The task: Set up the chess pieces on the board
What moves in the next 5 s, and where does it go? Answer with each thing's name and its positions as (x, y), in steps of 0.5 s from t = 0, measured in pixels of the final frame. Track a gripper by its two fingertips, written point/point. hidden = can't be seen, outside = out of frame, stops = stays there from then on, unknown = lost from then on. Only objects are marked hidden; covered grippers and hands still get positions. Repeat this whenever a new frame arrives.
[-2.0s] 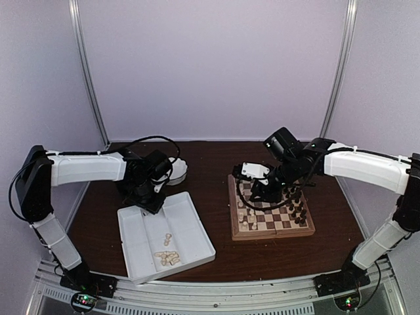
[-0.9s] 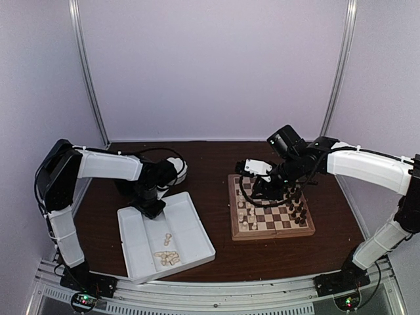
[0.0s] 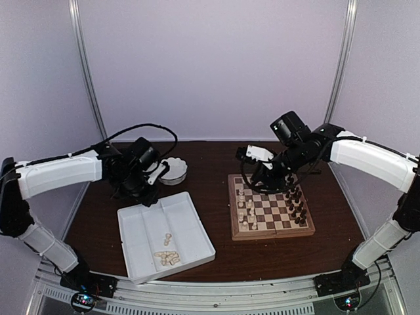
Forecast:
white pawn: hidden (188, 184) (205, 179) (206, 180) (214, 182) (247, 181) (252, 192) (250, 198) stops
robot's left gripper: (154, 200)/(156, 202) (197, 186)/(199, 188) (205, 183)/(206, 185) (205, 184)/(207, 186) (200, 180)/(208, 191) (192, 182)/(201, 192) (188, 180)/(197, 191) (187, 181)/(196, 192) stops
robot's right gripper: (251, 188)/(253, 180) (225, 177)/(227, 172) (211, 174)/(211, 174) (205, 179)/(206, 180) (213, 178)/(214, 178) (251, 181)/(252, 180) (251, 190)/(252, 188) (250, 197)/(251, 196) (249, 195)/(250, 194) stops

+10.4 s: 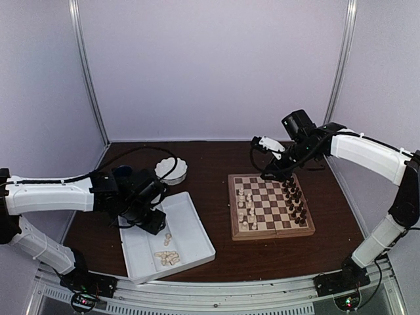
tall white chess piece: (167, 240) (167, 240) (167, 240) (167, 240) (167, 240) (167, 240) (167, 241) (167, 242) (181, 211) (212, 183) (213, 177)
robot's left gripper: (154, 221)/(164, 226) (154, 235)/(165, 239) (164, 233)/(171, 235) (159, 226)/(169, 229) (165, 218)/(167, 227) (164, 231)/(162, 240) (167, 232)/(165, 241) (165, 238)/(164, 242) (175, 209)/(176, 214) (214, 183)/(215, 186) (211, 180)/(212, 183)
robot's right gripper: (262, 178)/(265, 171) (262, 182)/(266, 175) (262, 181)/(266, 174) (262, 181)/(266, 174) (261, 182)/(265, 175) (261, 182)/(265, 175) (262, 182)/(265, 175) (262, 181)/(265, 175) (259, 166)/(262, 159) (233, 169)/(233, 161) (218, 183)/(217, 174)

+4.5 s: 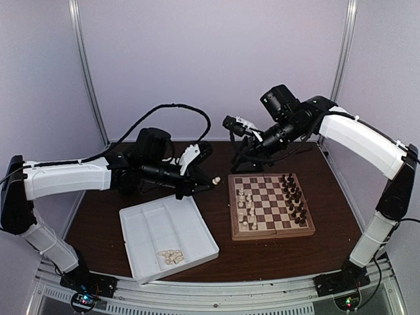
tall white chess piece: (215, 181) (213, 177) (213, 177) (213, 177) (213, 179) (233, 179) (247, 191) (245, 200) (242, 206) (241, 209) (241, 210)
robot's left gripper: (213, 183)/(214, 186) (211, 180)/(212, 183) (212, 180)/(212, 183) (212, 182)/(213, 185) (212, 182)/(213, 187) (195, 161)/(206, 183) (160, 144)/(182, 158) (157, 146)/(179, 159) stops
robot's right gripper: (232, 172)/(232, 163) (217, 183)/(217, 175) (215, 181)/(215, 175) (214, 180)/(214, 176) (213, 178)/(213, 176) (232, 176)/(233, 174) (249, 188)/(249, 186) (244, 200)/(245, 198) (241, 204)/(242, 202) (242, 208)/(242, 206) (242, 210)/(242, 206)

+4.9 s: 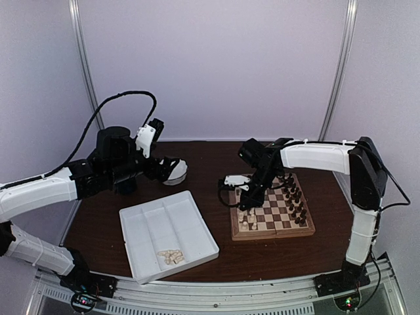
white chess piece: (171, 253) (171, 253) (171, 253) (171, 253) (171, 253) (172, 253) hidden (172, 178) (176, 156) (180, 139) (184, 139)
white rook: (178, 260) (178, 260) (178, 260) (178, 260) (178, 262) (179, 261) (167, 233) (166, 224) stops
robot's left gripper: (156, 146)/(179, 160) (156, 147)/(179, 160) (161, 160)/(175, 169) (155, 224)/(163, 230) (166, 245)/(173, 254) (174, 247)/(177, 251) (172, 234)/(174, 236) (172, 172)/(174, 173) (170, 138)/(171, 138) (173, 126)/(174, 126) (177, 126)/(178, 126)
robot's right gripper: (242, 210)/(242, 207) (242, 212)/(243, 207) (250, 195)/(251, 187) (259, 192)/(262, 184) (260, 190)/(263, 181) (260, 191)/(262, 182) (259, 191)/(262, 182) (239, 173)/(242, 167) (201, 145)/(201, 154) (196, 137)/(191, 148) (196, 138)/(191, 148)

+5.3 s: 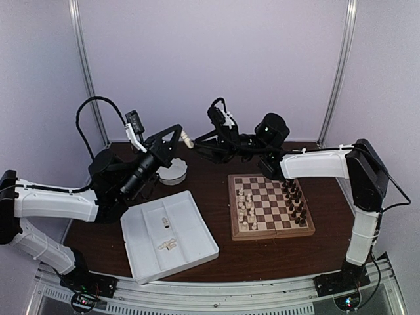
white chess piece: (186, 139) (192, 142) (196, 141) (199, 140) (223, 144) (250, 170) (244, 182) (242, 185) stops
robot's left gripper: (178, 127)/(179, 127) (183, 129)/(184, 129) (186, 129)/(187, 129) (187, 130)/(188, 130) (178, 138)/(180, 138) (173, 162)/(174, 162) (171, 165)/(173, 166) stops
robot's right gripper: (196, 142)/(192, 150) (197, 144)/(194, 151) (200, 144)/(198, 148) (205, 145)/(205, 146) (230, 147)/(230, 147) (256, 171)/(256, 169) (251, 180)/(251, 178) (248, 182)/(248, 181) (248, 182)/(247, 179) (247, 183)/(246, 180) (246, 184)/(245, 182)

